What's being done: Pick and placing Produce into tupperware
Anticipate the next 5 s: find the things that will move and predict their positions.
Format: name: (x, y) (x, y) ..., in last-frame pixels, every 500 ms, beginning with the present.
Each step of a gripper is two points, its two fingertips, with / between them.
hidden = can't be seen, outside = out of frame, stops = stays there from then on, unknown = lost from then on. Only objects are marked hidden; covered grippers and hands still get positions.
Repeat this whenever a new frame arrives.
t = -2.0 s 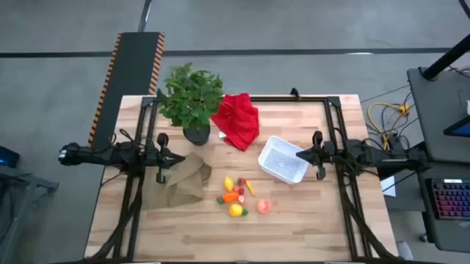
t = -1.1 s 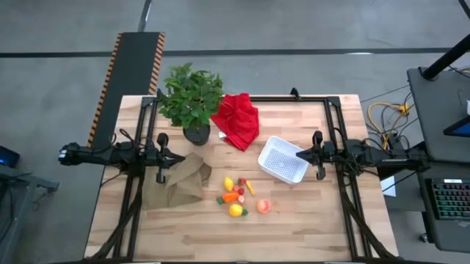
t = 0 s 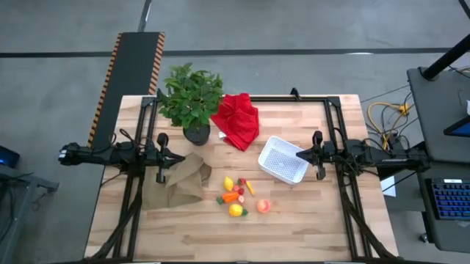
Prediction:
robot's left gripper: (184, 159)/(184, 159) (184, 159)/(184, 159) (184, 159)/(184, 159) (184, 159)/(184, 159) (184, 158)/(184, 158) (184, 151)/(184, 151) (181, 143)/(181, 149) (183, 146)/(184, 151) stops
robot's right gripper: (296, 154)/(296, 154) (296, 154)/(296, 154) (296, 154)/(296, 154) (296, 154)/(296, 154) (296, 153)/(296, 153) (305, 154)/(304, 152) (295, 171)/(291, 159) (274, 184)/(274, 173) (266, 206)/(266, 195) (266, 216)/(263, 199) (265, 213)/(261, 197)

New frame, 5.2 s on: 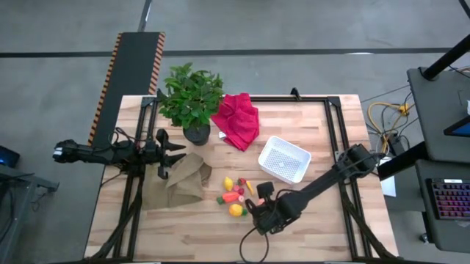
pink peach: (264, 206) (264, 206) (264, 206) (264, 201) (266, 187) (268, 173) (279, 153) hidden hidden hidden hidden
robot's right gripper: (263, 214)/(259, 198) (264, 214)/(260, 199) (265, 213)/(261, 198) (264, 210)/(262, 199) (264, 209)/(262, 198) (263, 188)/(264, 176) (279, 154)/(282, 143) (288, 153)/(292, 143) (293, 156)/(297, 146) (294, 159)/(298, 149) (294, 160)/(298, 149)

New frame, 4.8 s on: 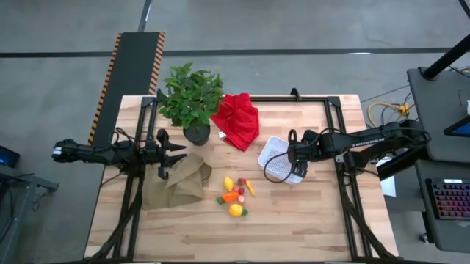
robot's right gripper: (294, 160)/(298, 149) (294, 160)/(298, 149) (268, 159)/(272, 148) (250, 171)/(255, 161) (249, 177)/(255, 168) (249, 185)/(255, 177) (248, 189)/(255, 181) stops

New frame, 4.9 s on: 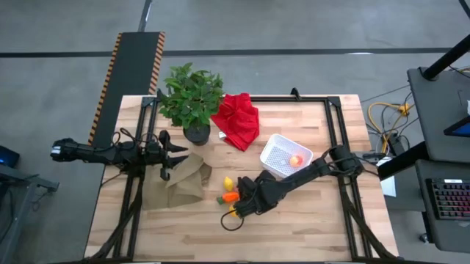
yellow lemon: (228, 183) (228, 183) (228, 183) (226, 184) (220, 186) (216, 186) (213, 186) stops
robot's right gripper: (246, 192)/(253, 184) (248, 193)/(255, 185) (250, 191)/(254, 187) (254, 188)/(254, 188) (259, 186)/(259, 186) (280, 162)/(280, 162) (285, 152)/(285, 152) (284, 148)/(284, 148) (279, 148)/(282, 145) (264, 153)/(269, 146) (247, 177)/(249, 169)

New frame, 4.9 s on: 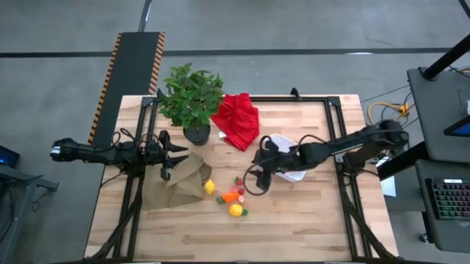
pinkish-red strawberry: (234, 190) (234, 190) (226, 189) (225, 187) (225, 187) hidden hidden hidden (225, 186) stops
robot's right gripper: (249, 173)/(251, 164) (240, 184)/(242, 175) (239, 189)/(240, 180) (239, 189)/(239, 180) (235, 189)/(234, 179) (223, 190)/(222, 179) (216, 194)/(211, 179) (232, 190)/(230, 174) (240, 198)/(238, 183) stops

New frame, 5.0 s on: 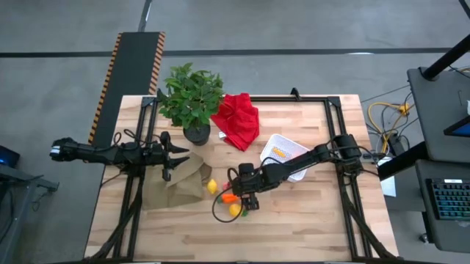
robot's right gripper: (241, 197)/(239, 182) (243, 195)/(242, 185) (242, 195)/(242, 189) (243, 194)/(242, 191) (243, 193)/(242, 191) (243, 194)/(242, 190) (239, 198)/(237, 188) (239, 197)/(238, 188) (239, 196)/(239, 191) (239, 196)/(239, 192) (240, 180)/(240, 177)

